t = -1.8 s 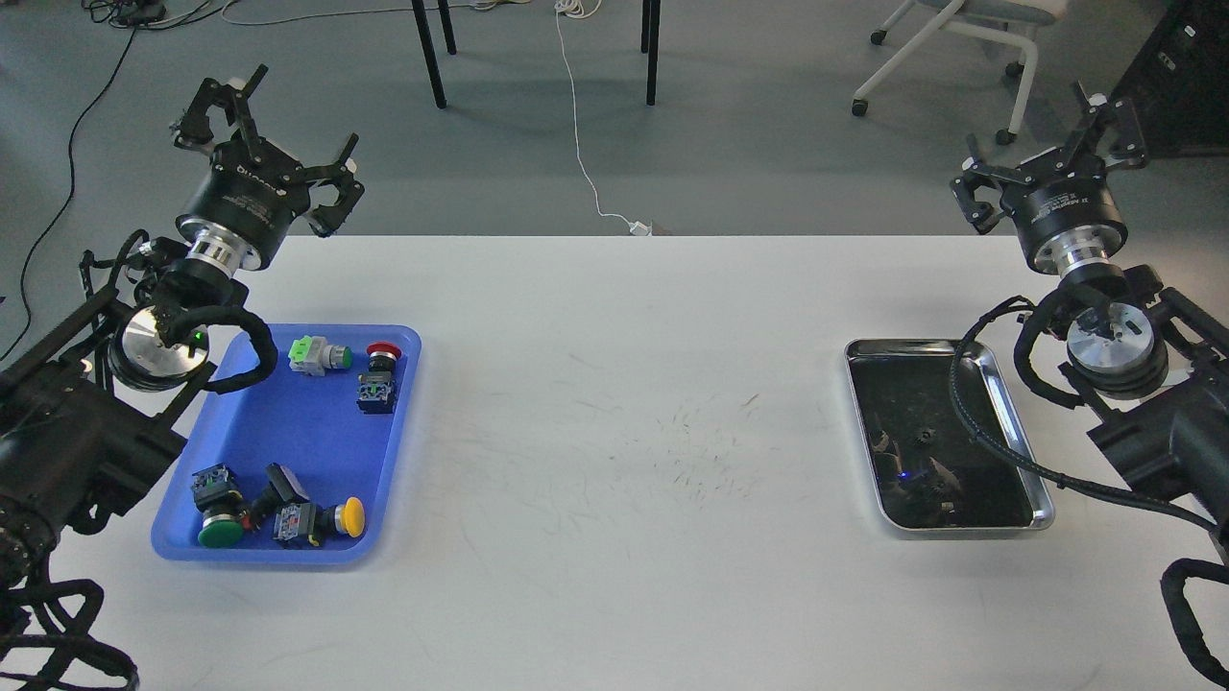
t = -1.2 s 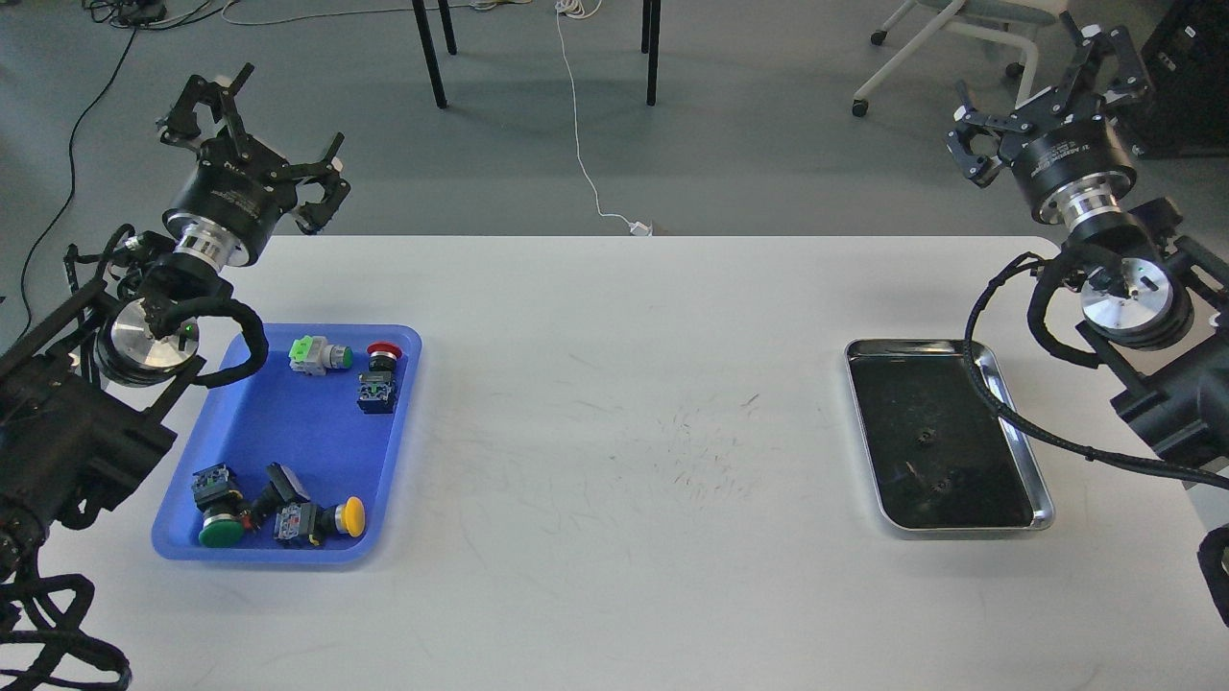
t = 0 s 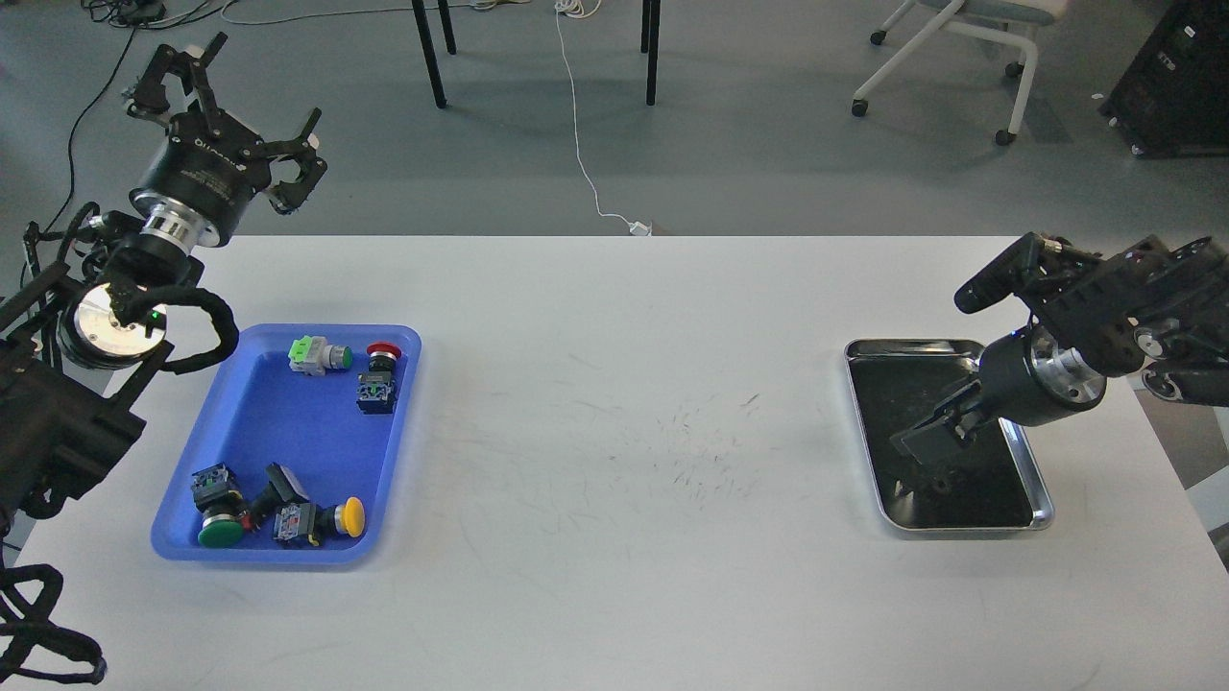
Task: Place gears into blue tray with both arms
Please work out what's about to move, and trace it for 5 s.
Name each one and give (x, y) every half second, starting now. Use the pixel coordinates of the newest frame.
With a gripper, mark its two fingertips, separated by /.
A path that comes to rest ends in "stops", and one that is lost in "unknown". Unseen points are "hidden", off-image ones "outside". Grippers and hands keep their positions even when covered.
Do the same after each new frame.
small black gear: (941, 486) (941, 486) (940, 486) (937, 490) (930, 490) (816, 437) (682, 457) (641, 470) stops
robot's left gripper: (220, 46)/(309, 111) (211, 46)/(300, 112) (204, 55)/(292, 121) (188, 52)/(278, 119) (176, 54)/(266, 120) (163, 49)/(254, 116) (149, 45)/(242, 113) (154, 52)/(245, 119) (227, 56)/(303, 131) (404, 83)/(409, 161) (663, 339)/(610, 317)
robot's right gripper: (896, 432)/(941, 391) (951, 497)/(979, 467) (939, 501)/(961, 477) (928, 504)/(949, 482) (927, 498)/(934, 490) (851, 427)/(858, 418) (636, 473)/(643, 462) (639, 481)/(657, 458) (578, 408)/(627, 366) (698, 174)/(743, 198) (995, 65)/(934, 144)

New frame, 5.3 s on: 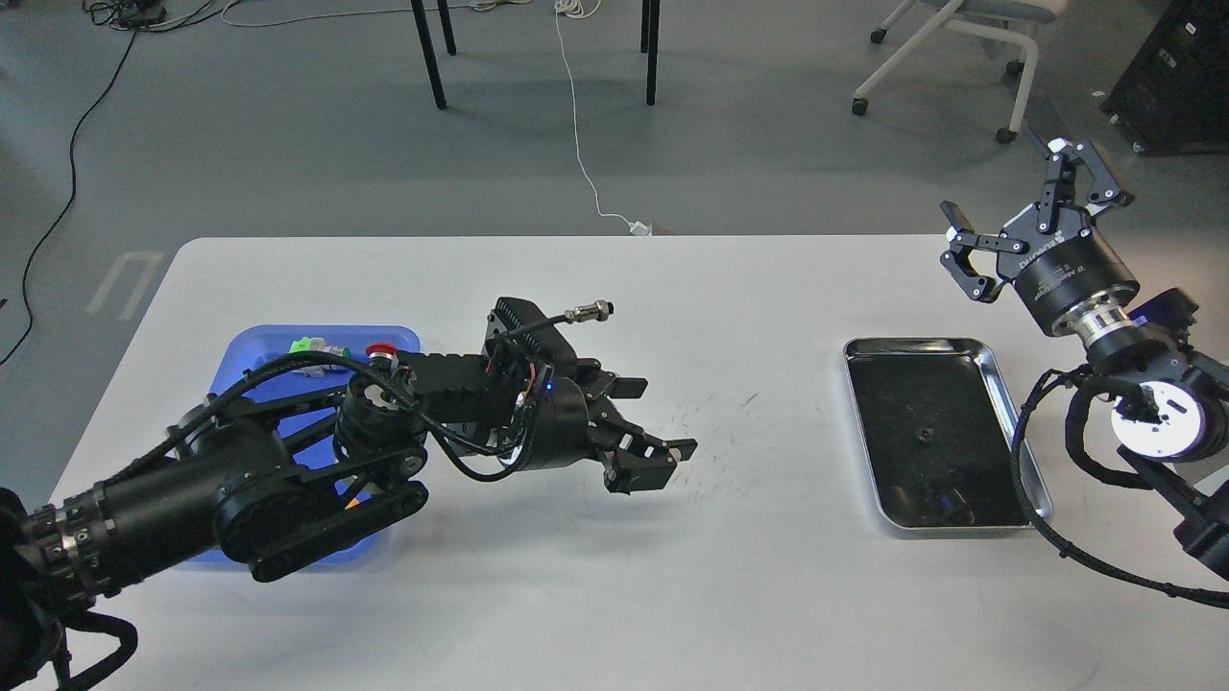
small black gear: hidden (643, 468) (643, 468) (643, 468) (635, 467) (468, 441) (318, 420) (300, 428) stops
robot's left gripper: (692, 446)/(647, 393) (672, 479)/(647, 440) (664, 478)/(640, 444) (665, 478)/(648, 454) (643, 470)/(636, 461) (456, 372)/(446, 364) (337, 423)/(304, 402) (334, 310)/(272, 308) (323, 49)/(345, 131) (280, 15)/(354, 96) (295, 30)/(368, 110)
robot's right gripper: (1029, 135)/(950, 202) (1033, 212)/(953, 270) (1031, 214)/(952, 272) (1046, 198)/(962, 256) (1048, 191)/(963, 249) (1063, 180)/(976, 239) (1063, 180)/(975, 238) (1077, 171)/(1000, 240) (996, 112)/(983, 184) (879, 334)/(934, 327) (897, 429)/(937, 404)

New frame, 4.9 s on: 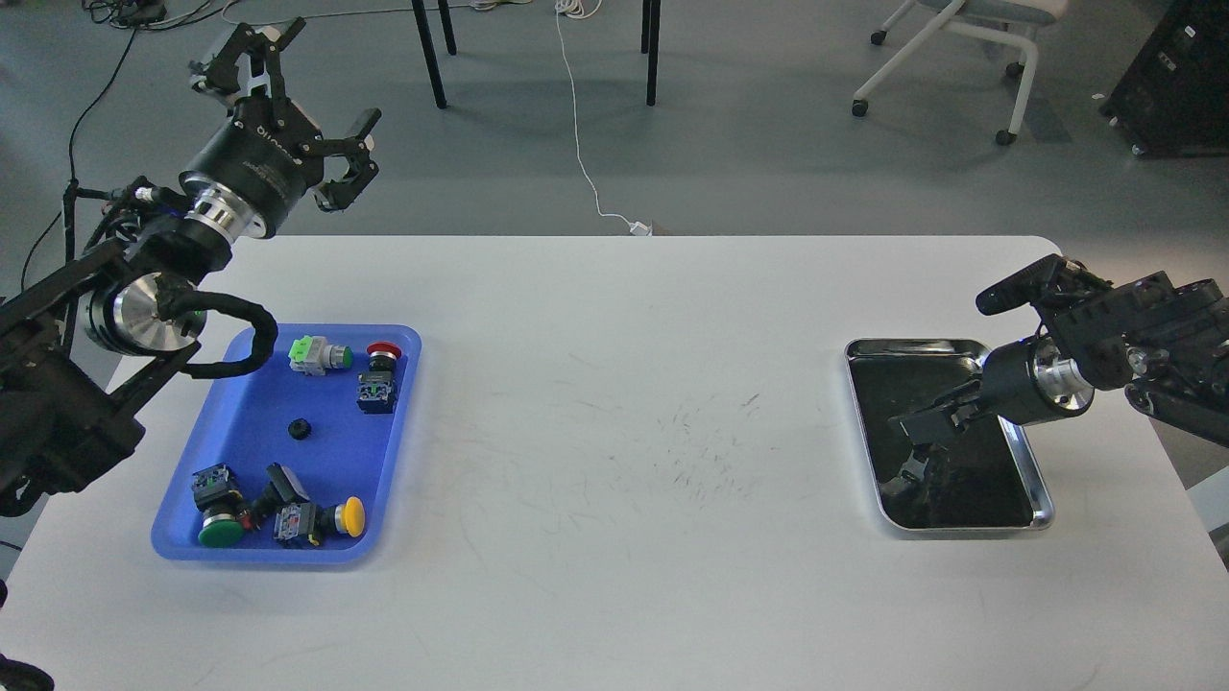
small black gear: hidden hidden hidden (918, 438) (822, 402) (666, 459) (634, 468) stops
robot's left gripper: (294, 29)/(368, 110) (289, 32)/(361, 113) (292, 42)/(360, 123) (292, 43)/(361, 124) (281, 40)/(350, 121) (272, 38)/(342, 120) (271, 38)/(341, 120) (267, 29)/(329, 115) (511, 127)/(497, 185) (689, 360)/(640, 321) (694, 474)/(670, 435)
robot's right gripper: (899, 427)/(943, 401) (903, 443)/(936, 419) (912, 447)/(936, 430) (915, 446)/(927, 437) (828, 406)/(839, 395) (666, 465)/(677, 454) (627, 477)/(663, 443) (685, 218)/(730, 231) (969, 38)/(936, 122) (1119, 135)/(1044, 209) (1142, 178)/(1061, 246)

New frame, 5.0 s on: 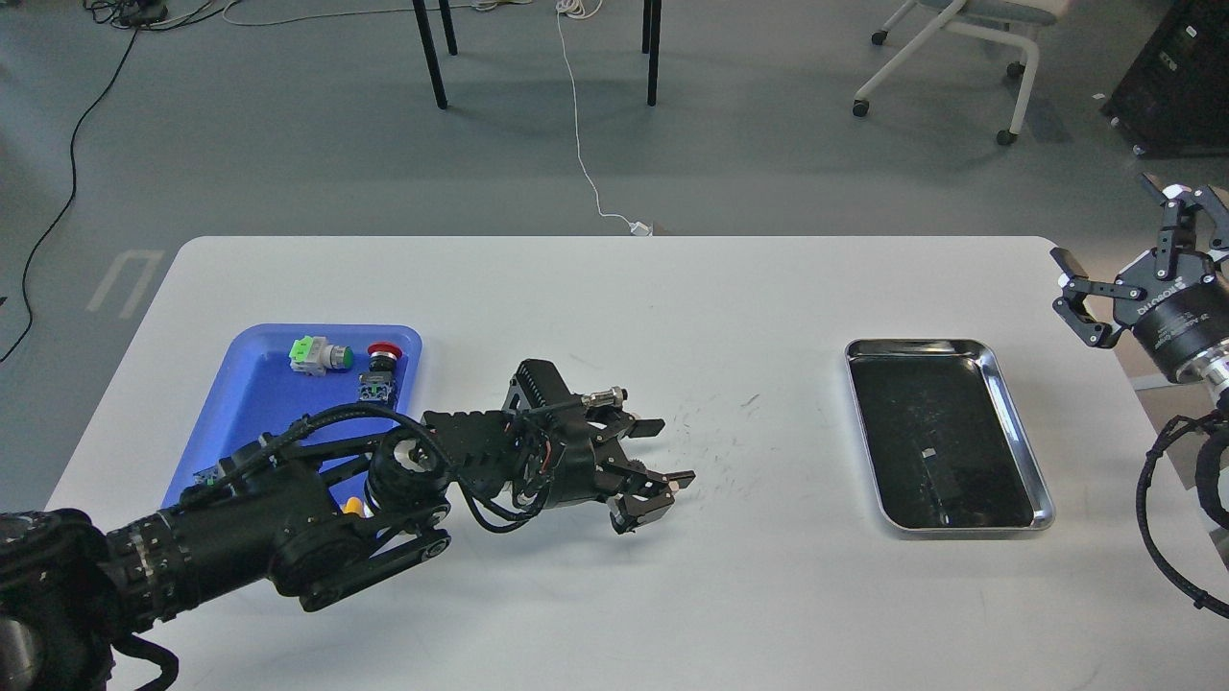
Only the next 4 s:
small black gear: (634, 468) (634, 468) (634, 468) (495, 407) (299, 369) (279, 379) (259, 390) stops
robot's left gripper: (692, 474)/(669, 436) (655, 486)/(635, 457) (636, 474)/(631, 467) (523, 392)/(518, 385) (276, 372)/(266, 366) (290, 385)/(237, 362) (243, 174)/(218, 223) outside/(290, 79) (285, 36)/(363, 99)
robot's right gripper: (1142, 178)/(1061, 246) (1147, 167)/(1063, 234) (1156, 158)/(1068, 225) (1171, 147)/(1081, 216) (1152, 138)/(1062, 206) (1165, 135)/(1073, 204) (1209, 105)/(1106, 173) outside/(1112, 115) (1135, 67)/(1032, 118)

